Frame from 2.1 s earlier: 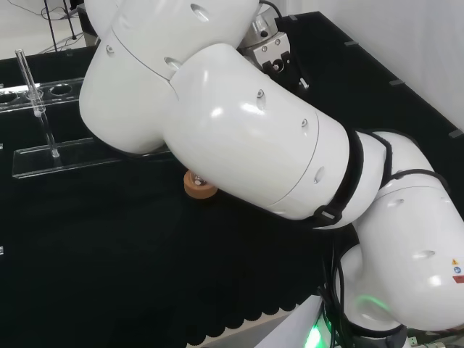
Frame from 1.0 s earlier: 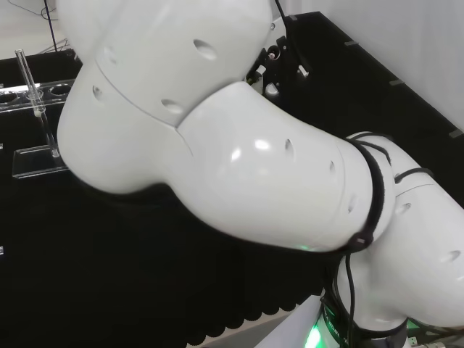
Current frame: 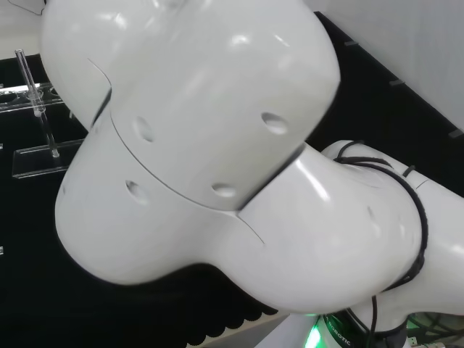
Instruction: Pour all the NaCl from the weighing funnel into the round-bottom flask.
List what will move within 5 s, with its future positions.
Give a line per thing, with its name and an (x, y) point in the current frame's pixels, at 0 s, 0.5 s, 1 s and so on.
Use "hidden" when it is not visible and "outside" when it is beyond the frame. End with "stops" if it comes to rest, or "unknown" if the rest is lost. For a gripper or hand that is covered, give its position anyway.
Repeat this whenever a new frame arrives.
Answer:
robot's hand: (246, 111) (246, 117) (244, 115) (242, 116) (239, 113) (237, 114) (234, 113) stops

